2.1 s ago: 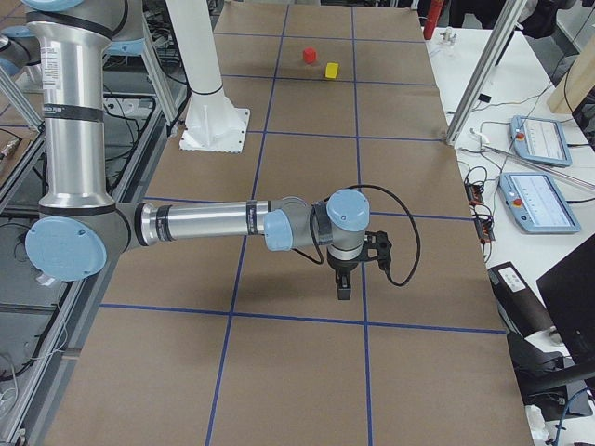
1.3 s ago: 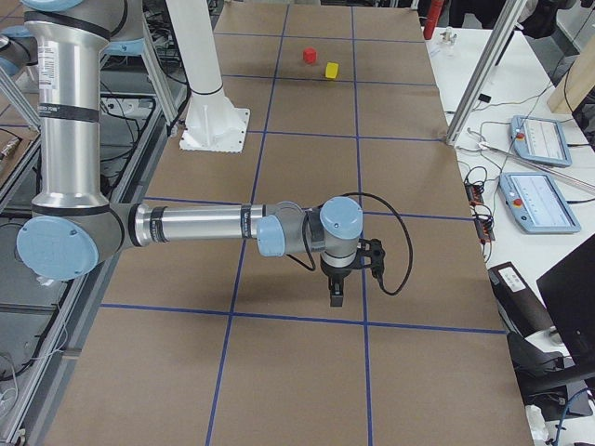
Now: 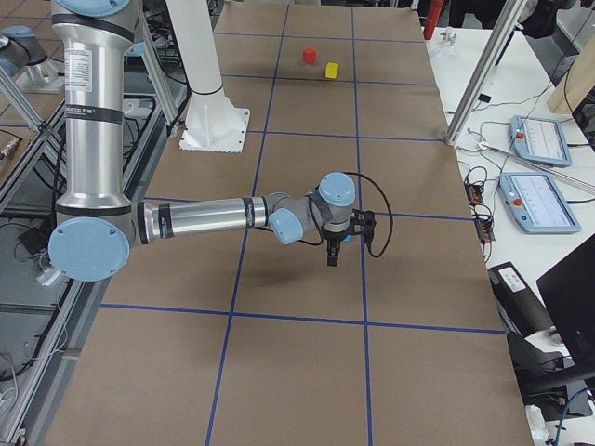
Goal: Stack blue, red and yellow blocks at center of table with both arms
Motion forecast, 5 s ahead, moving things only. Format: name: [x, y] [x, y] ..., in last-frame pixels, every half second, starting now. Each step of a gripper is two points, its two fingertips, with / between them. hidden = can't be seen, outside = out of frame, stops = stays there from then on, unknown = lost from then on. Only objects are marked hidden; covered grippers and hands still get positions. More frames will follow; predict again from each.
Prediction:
blue block: [344, 231] [344, 231] [344, 231] [343, 231] [343, 228] [348, 187] [340, 152] [335, 134] stops
robot's right gripper: [334, 235]/[332, 262] [342, 215]/[339, 238] [350, 212]/[345, 234] [350, 219]/[344, 240] [348, 223]/[345, 235] [352, 182]/[350, 193] [343, 143]/[340, 152] [339, 125]/[337, 134] stops

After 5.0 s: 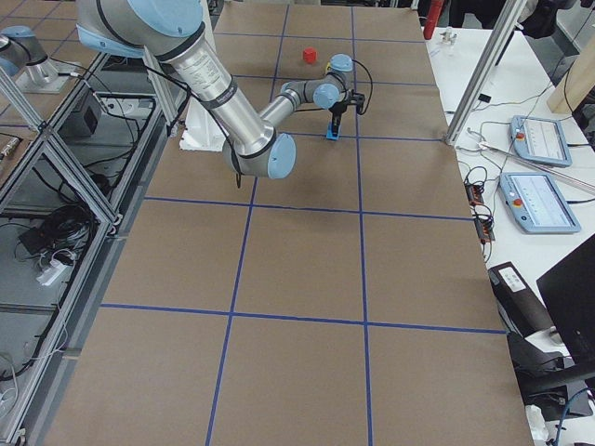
red block: [309, 56] [309, 56] [309, 56] [309, 56] [309, 56] [309, 56] [309, 56] [309, 56] [309, 56] [312, 62] [319, 71]
robot's left gripper: outside outside outside outside [332, 5]/[332, 11] [322, 29]/[327, 37] [312, 35]/[319, 43] [307, 42]/[314, 50] [306, 47]/[313, 56] stops
robot's right gripper: [336, 127]/[334, 136] [336, 127]/[335, 135] [336, 127]/[335, 136] [337, 122]/[336, 136] [341, 124]/[339, 140] [341, 143]/[339, 161] [343, 157]/[341, 175] [343, 158]/[341, 176] [343, 158]/[340, 177] [343, 159]/[340, 177] [341, 163]/[338, 181]

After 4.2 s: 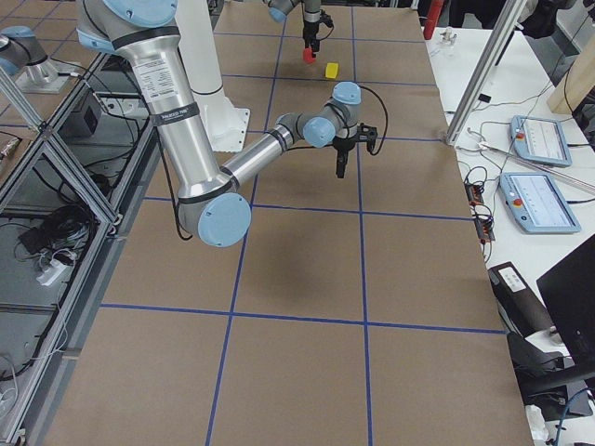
red block: [309, 56] [315, 66] [321, 76] [327, 87] [331, 105] [334, 118] stops
robot's left gripper: [306, 48]/[312, 57] [306, 51]/[309, 56] [313, 57]/[316, 62] [330, 88]/[330, 95] [334, 110]/[332, 118] [334, 115]/[332, 122] stops
robot's right gripper: [343, 158]/[340, 177] [342, 159]/[339, 178] [342, 167]/[339, 185] [343, 185]/[341, 205] [343, 195]/[341, 216] stops

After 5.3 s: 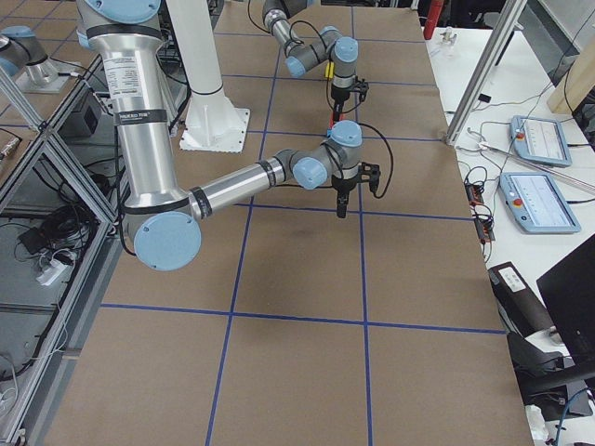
robot's left gripper: [337, 117]/[335, 125] [336, 117]/[334, 125] [334, 120]/[333, 128] [336, 115]/[333, 128] [338, 101]/[335, 113] [331, 70]/[325, 81] [331, 55]/[324, 65] [334, 58]/[328, 68] [337, 62]/[331, 73] [333, 68]/[330, 73] [345, 69]/[342, 75]

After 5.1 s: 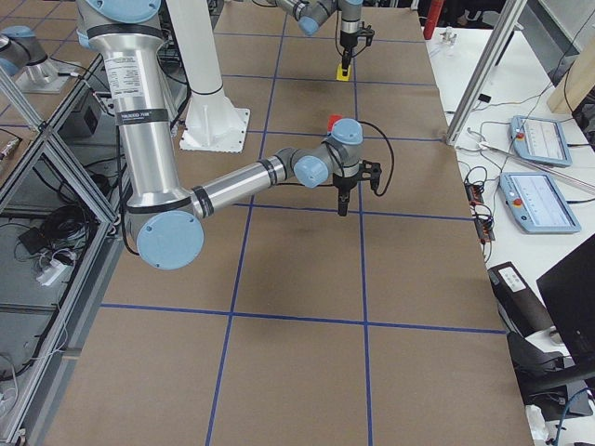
yellow block: [343, 72] [342, 86] [340, 100] [339, 111] [338, 111] stops
robot's left gripper: [346, 70]/[344, 76] [351, 92]/[350, 98] [347, 103]/[345, 110] [342, 108]/[341, 116] [342, 108]/[340, 116] [341, 107]/[340, 115] [339, 108]/[338, 116] [338, 109]/[337, 116] [338, 107]/[336, 118] [335, 100]/[333, 112] [328, 68]/[322, 79]

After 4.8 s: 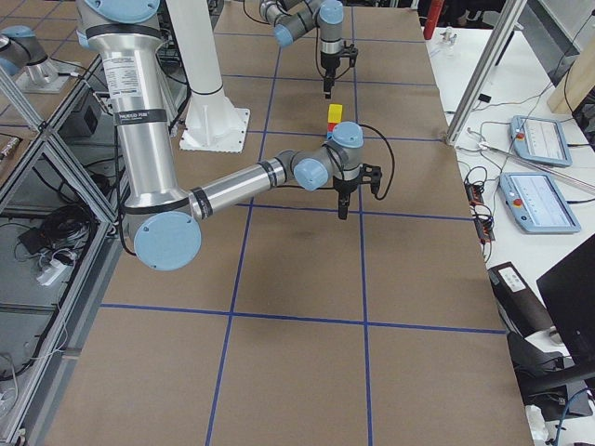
robot's left gripper: [331, 85]/[327, 97] [330, 48]/[323, 58] [335, 18]/[328, 26] [337, 8]/[331, 15] [338, 4]/[332, 11] [338, 1]/[333, 9] [338, 1]/[333, 9] outside/[335, 7] outside/[332, 3] outside/[324, 1] outside/[324, 0]
robot's right gripper: [345, 197]/[343, 218] [343, 201]/[341, 223] [343, 215]/[342, 239] [344, 251]/[344, 280] [355, 251]/[359, 280] [360, 246]/[365, 275] [358, 244]/[364, 272] [358, 242]/[363, 271] [353, 245]/[357, 274] [349, 244]/[353, 274] [347, 248]/[351, 278]

